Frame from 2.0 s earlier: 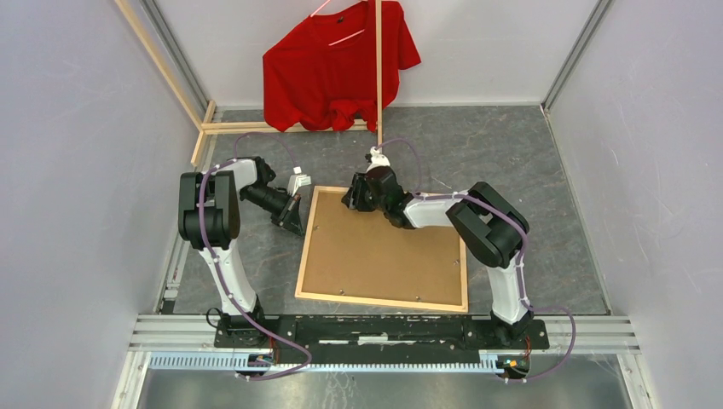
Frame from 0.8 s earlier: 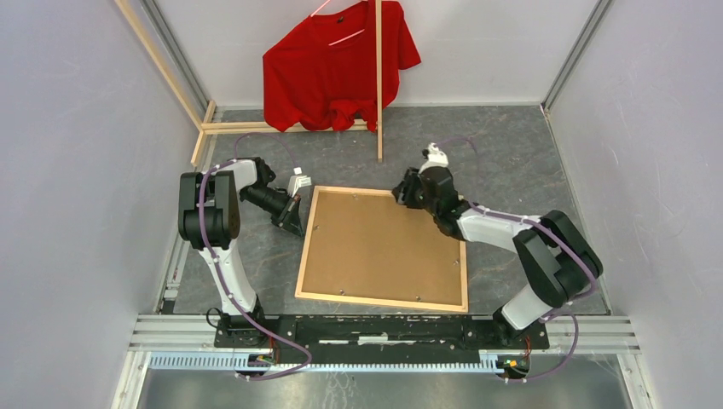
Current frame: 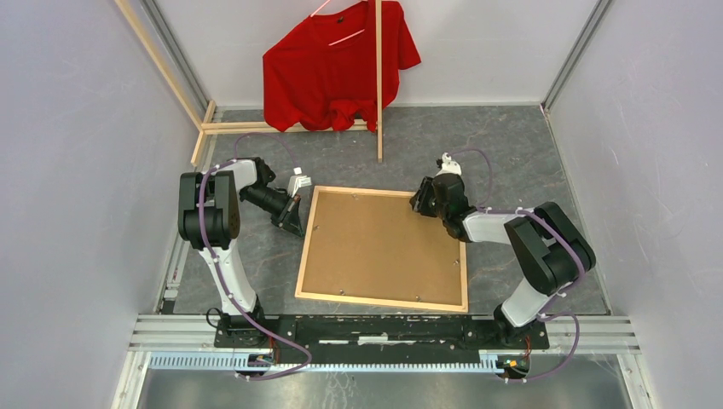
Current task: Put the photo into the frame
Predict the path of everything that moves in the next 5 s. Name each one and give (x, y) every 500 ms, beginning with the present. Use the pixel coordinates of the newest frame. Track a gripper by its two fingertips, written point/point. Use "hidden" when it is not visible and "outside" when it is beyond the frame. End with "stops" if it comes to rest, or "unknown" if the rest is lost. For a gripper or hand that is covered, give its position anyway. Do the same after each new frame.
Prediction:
wooden picture frame with photo: (384, 246) (385, 246) (386, 245) (386, 245) (386, 245) (386, 245) (383, 238) (376, 229) (370, 225) (367, 222) (365, 217)
robot's left gripper: (304, 237)/(304, 237) (304, 237)/(304, 237) (304, 237)/(304, 237) (293, 223)/(298, 229) (288, 254)/(292, 276) (286, 252)/(289, 282) (291, 247)/(291, 281) (294, 236)/(292, 267) (296, 227)/(292, 253) (294, 225)/(293, 233) (291, 221)/(291, 228)
robot's right gripper: (412, 200)/(420, 201) (413, 197)/(420, 198) (415, 195)/(423, 196) (362, 234)/(379, 215) (369, 312)/(372, 287) (375, 306)/(378, 289) (375, 297)/(375, 293) (346, 261)/(347, 257) (343, 258)/(344, 254) (338, 260)/(344, 240) (350, 266)/(357, 228)

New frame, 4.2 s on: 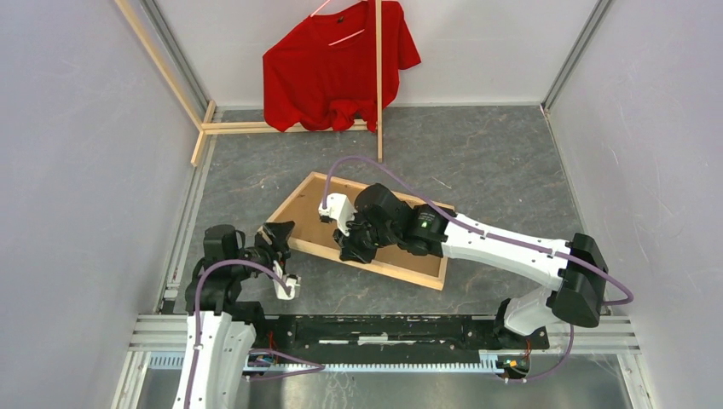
wooden picture frame with photo: (367, 224) (366, 220) (365, 216) (364, 211) (352, 204) (383, 187) (377, 182) (356, 197) (346, 233) (348, 240) (348, 240)
robot's left gripper: (294, 223)/(292, 239) (292, 219)/(291, 226) (291, 220)/(290, 227) (286, 194)/(290, 228) (256, 140)/(281, 174) (261, 143)/(287, 173) (266, 161)/(290, 185) (269, 175)/(290, 197) (270, 196)/(286, 216) (259, 202)/(276, 219) (248, 201)/(264, 213)
robot's right gripper: (341, 256)/(342, 252) (342, 257)/(352, 223) (354, 256)/(362, 221) (360, 230)/(363, 221) (351, 192)/(356, 184) (383, 159)/(388, 154) (377, 146)/(382, 141) (371, 155)/(376, 152) (376, 190)/(381, 187) (376, 200)/(393, 190) (415, 188)/(443, 184)

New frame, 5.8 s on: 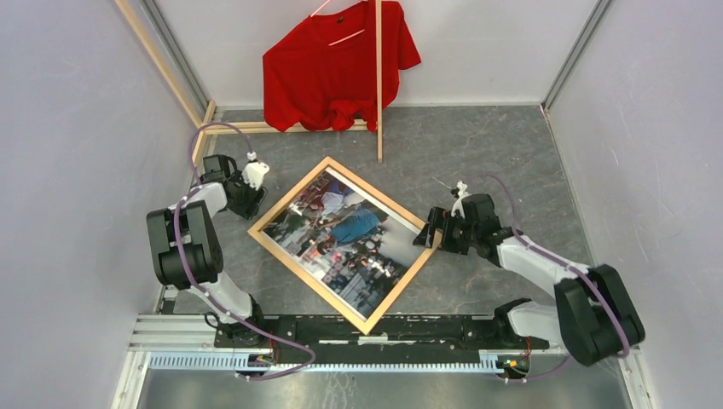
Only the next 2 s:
robot's left gripper: (244, 203)/(258, 213) (249, 219)/(264, 232) (244, 189)/(268, 199) (264, 203)/(286, 206) (271, 200)/(297, 205)
robot's right gripper: (414, 241)/(438, 246) (427, 218)/(452, 224) (482, 201)/(514, 208) (508, 219)/(540, 230) (497, 197)/(531, 203)

